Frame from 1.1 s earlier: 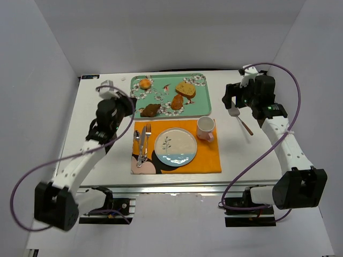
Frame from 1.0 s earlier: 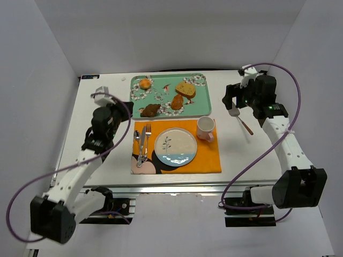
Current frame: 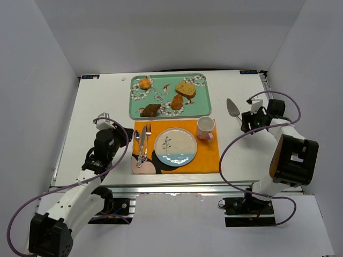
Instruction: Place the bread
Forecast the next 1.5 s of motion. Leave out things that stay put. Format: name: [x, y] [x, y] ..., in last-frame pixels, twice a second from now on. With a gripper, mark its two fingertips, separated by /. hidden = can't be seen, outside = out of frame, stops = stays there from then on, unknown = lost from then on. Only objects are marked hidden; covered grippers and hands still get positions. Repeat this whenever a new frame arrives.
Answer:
metal cake server with wooden handle: [238, 116] [238, 116] [236, 108] [211, 82]
robot's right gripper: [242, 129]/[252, 125] [243, 129]/[248, 128] [245, 119]/[247, 118] [225, 92]/[227, 90]

